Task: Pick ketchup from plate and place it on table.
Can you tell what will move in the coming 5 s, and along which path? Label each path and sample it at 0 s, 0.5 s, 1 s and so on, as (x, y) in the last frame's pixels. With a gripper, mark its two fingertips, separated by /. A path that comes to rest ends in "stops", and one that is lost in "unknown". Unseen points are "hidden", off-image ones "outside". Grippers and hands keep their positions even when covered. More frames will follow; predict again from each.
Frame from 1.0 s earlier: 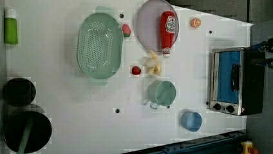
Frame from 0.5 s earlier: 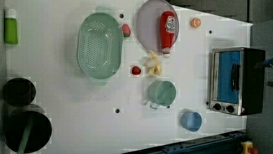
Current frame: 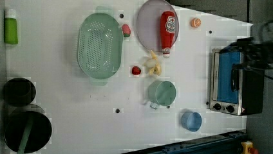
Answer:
red ketchup bottle: (168, 32) (168, 32) (168, 32) (168, 32) (167, 31) (168, 29) (171, 28) (201, 29) (246, 32) (233, 65) (198, 84)
black robot gripper: (219, 53)/(233, 67) (187, 57)/(202, 64) (176, 46)/(190, 52) (166, 37)/(179, 42) (160, 34)/(173, 39) (158, 32)/(170, 36) (162, 30)/(174, 34) (190, 31)/(203, 35) (233, 32)/(247, 38) (222, 65)/(235, 71) (189, 85)/(201, 88)

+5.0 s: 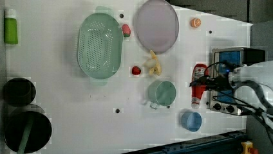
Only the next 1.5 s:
red ketchup bottle: (199, 85) (185, 82) (179, 82) (179, 82)
black robot gripper: (190, 85)/(203, 88) (181, 82)/(193, 87) (189, 74)/(202, 81) (200, 66)/(214, 74)

